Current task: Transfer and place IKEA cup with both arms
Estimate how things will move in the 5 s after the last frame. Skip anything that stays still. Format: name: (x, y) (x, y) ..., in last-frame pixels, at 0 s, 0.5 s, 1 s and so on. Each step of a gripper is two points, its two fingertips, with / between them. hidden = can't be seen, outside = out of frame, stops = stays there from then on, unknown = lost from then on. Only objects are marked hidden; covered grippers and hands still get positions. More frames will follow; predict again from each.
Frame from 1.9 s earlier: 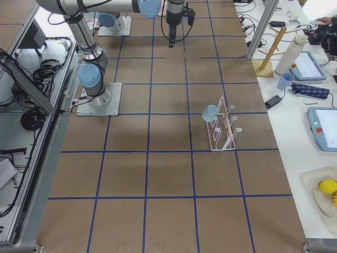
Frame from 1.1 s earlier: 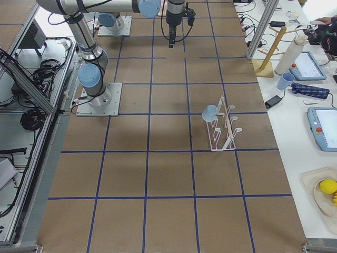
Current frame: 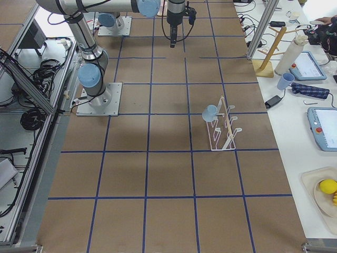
robot's right gripper: (173, 36)/(172, 47) (178, 50)/(179, 62) (184, 68)/(187, 82) (193, 83)/(198, 97) (199, 94)/(206, 107) (203, 100)/(211, 113) (205, 104)/(213, 116) (206, 106)/(213, 117) stops

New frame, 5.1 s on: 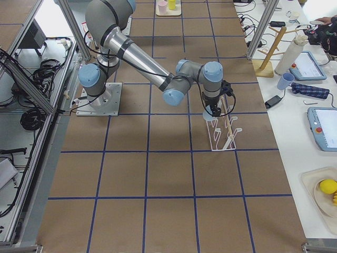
light blue cup: (210, 113) (210, 112) (211, 111) (208, 106) (204, 99) (202, 94) hidden hidden hidden hidden hidden
robot's right gripper: (208, 107)/(214, 117) (208, 107)/(214, 116) (209, 105)/(215, 114) (207, 102)/(214, 110) (204, 96)/(211, 105) (195, 76)/(201, 85) (189, 43)/(194, 53) (187, 10)/(189, 22) outside outside outside/(186, 0)

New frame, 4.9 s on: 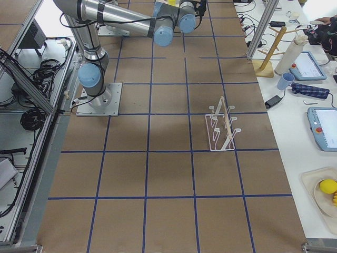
robot's left gripper: outside outside outside outside outside outside outside (183, 1)/(183, 1) (179, 3)/(179, 4) (177, 4)/(177, 4) (177, 6)/(177, 6)
robot's right gripper: outside outside/(184, 1) outside/(184, 0) outside/(184, 0) outside outside/(186, 4) outside/(192, 14) (191, 13)/(186, 29) (181, 28)/(176, 42) (170, 36)/(166, 47) (169, 37)/(165, 47)

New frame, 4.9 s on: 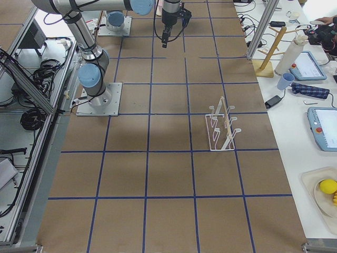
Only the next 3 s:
robot's left gripper: (177, 6)/(177, 6) (175, 7)/(175, 7) (174, 7)/(175, 9) outside/(178, 6) outside outside outside

